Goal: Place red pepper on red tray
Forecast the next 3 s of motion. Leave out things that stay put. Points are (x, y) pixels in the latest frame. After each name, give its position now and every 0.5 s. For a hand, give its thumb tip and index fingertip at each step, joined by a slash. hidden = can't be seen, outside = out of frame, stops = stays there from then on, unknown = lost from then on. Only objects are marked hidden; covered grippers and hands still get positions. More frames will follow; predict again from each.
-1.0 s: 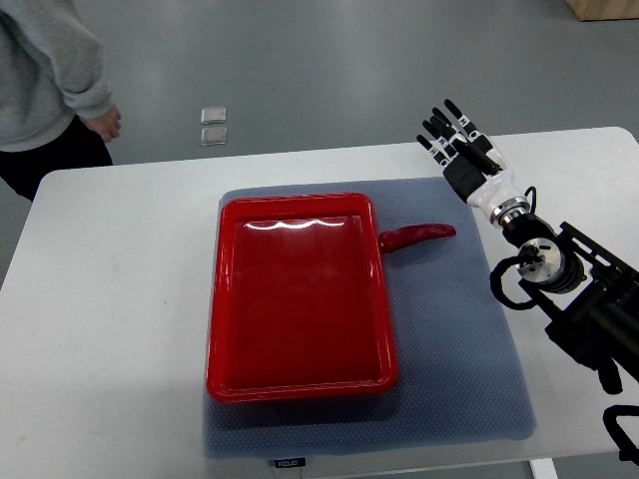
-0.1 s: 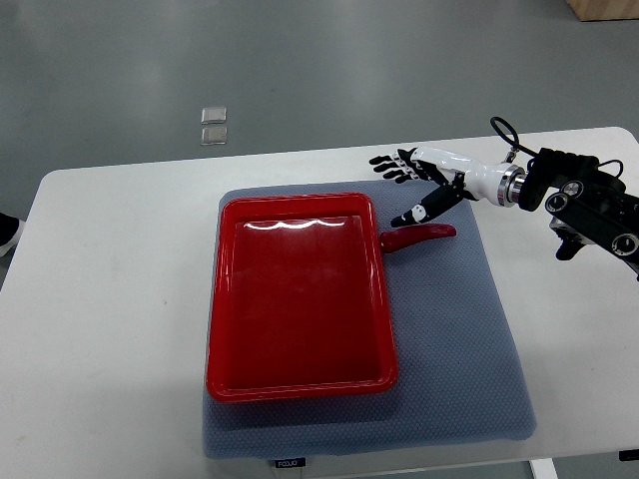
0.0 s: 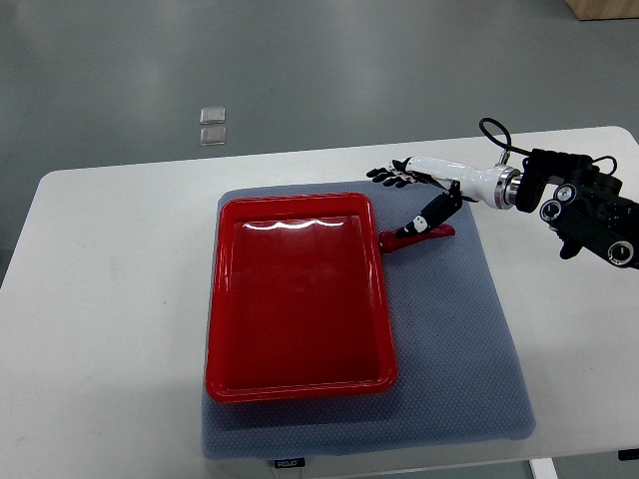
red pepper: (416, 236) (417, 236) (418, 238) (425, 210) (345, 202) (282, 260) (285, 279)
right robot hand: (397, 235)/(367, 175) (405, 258)/(371, 208) (412, 253)/(391, 228) (424, 223)/(403, 203) (347, 216)/(324, 195) (287, 271)/(259, 248) (292, 288)/(247, 243)

